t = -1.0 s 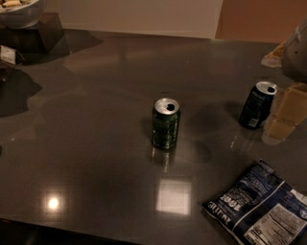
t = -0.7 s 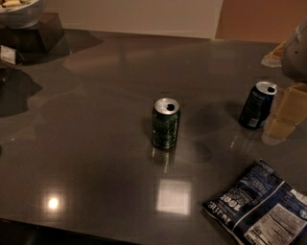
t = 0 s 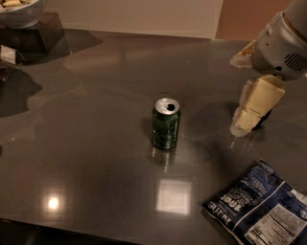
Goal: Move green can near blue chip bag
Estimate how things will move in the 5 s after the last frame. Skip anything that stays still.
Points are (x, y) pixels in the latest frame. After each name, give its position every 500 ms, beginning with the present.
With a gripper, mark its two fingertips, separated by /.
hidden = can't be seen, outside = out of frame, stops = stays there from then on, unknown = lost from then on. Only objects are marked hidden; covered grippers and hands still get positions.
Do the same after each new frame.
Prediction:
green soda can: (166, 124) (166, 124) (166, 124) (166, 124) (166, 125) (177, 123) (197, 125) (215, 133) (223, 145) (226, 152) (226, 153)
robot gripper: (236, 133)/(232, 63) (201, 139)/(200, 73) (174, 147)/(176, 85) (163, 145)/(167, 92) (159, 131)/(163, 102) (171, 128)/(175, 99) (191, 130)/(195, 100) (210, 138)/(213, 106) (219, 150)/(219, 120) (222, 158)/(223, 127) (221, 161)/(224, 129)

